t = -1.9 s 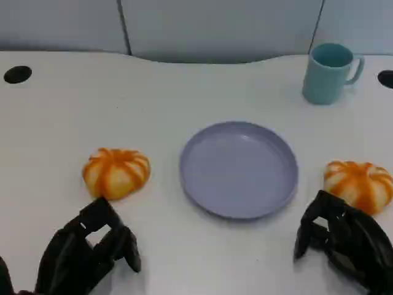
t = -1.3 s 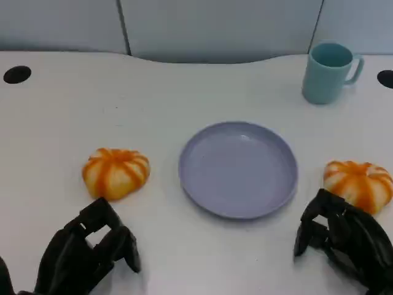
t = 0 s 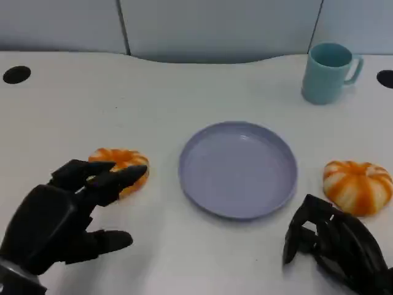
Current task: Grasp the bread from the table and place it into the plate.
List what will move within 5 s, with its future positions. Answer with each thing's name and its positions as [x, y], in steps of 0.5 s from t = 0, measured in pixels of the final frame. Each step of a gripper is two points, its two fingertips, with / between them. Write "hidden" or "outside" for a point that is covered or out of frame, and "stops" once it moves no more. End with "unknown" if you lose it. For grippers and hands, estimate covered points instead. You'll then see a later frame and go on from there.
orange striped bread: [116, 173] [116, 173] [116, 173] [116, 173] [116, 173] [113, 174] [113, 173] [117, 171] [120, 169] [120, 165] [129, 146]
left gripper: [131, 240]/[146, 168] [116, 215]/[138, 138] [107, 204]/[134, 127] [104, 201]/[132, 133] [108, 196]/[137, 133] [114, 190]/[135, 137] [118, 189]/[132, 145] [119, 190]/[132, 150] [121, 191]/[133, 155] [127, 188]/[129, 155] [142, 170]/[136, 137]
right gripper: [286, 263]/[294, 233] [285, 262]/[293, 232] [286, 263]/[295, 233] [288, 266]/[296, 235] [289, 269]/[298, 238] [290, 271]/[299, 240] [292, 273]/[300, 241] [293, 274]/[300, 243] stops

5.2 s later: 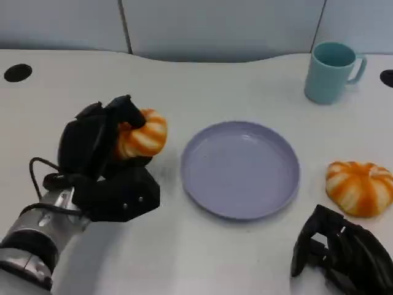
orange striped bread: [136, 135] [189, 135] [228, 147] [234, 157] [229, 162] [222, 163] stops
left gripper: [151, 159]/[141, 125] [196, 160]/[198, 123] [220, 172]/[237, 137] [222, 180]/[243, 149] [222, 182]/[250, 143] [225, 179]/[254, 125] [228, 168]/[242, 106] [191, 168]/[196, 116] [170, 215]/[160, 176] [148, 259]/[135, 222] [139, 267]/[123, 235]
right gripper: [294, 275]/[302, 245] [291, 277]/[299, 246] [288, 279]/[296, 247] [285, 281]/[293, 249] [284, 282]/[291, 250] [284, 282]/[292, 251] [286, 281]/[294, 249] [289, 277]/[297, 246] [287, 276]/[295, 245] [287, 276]/[295, 245] [291, 273]/[299, 243]

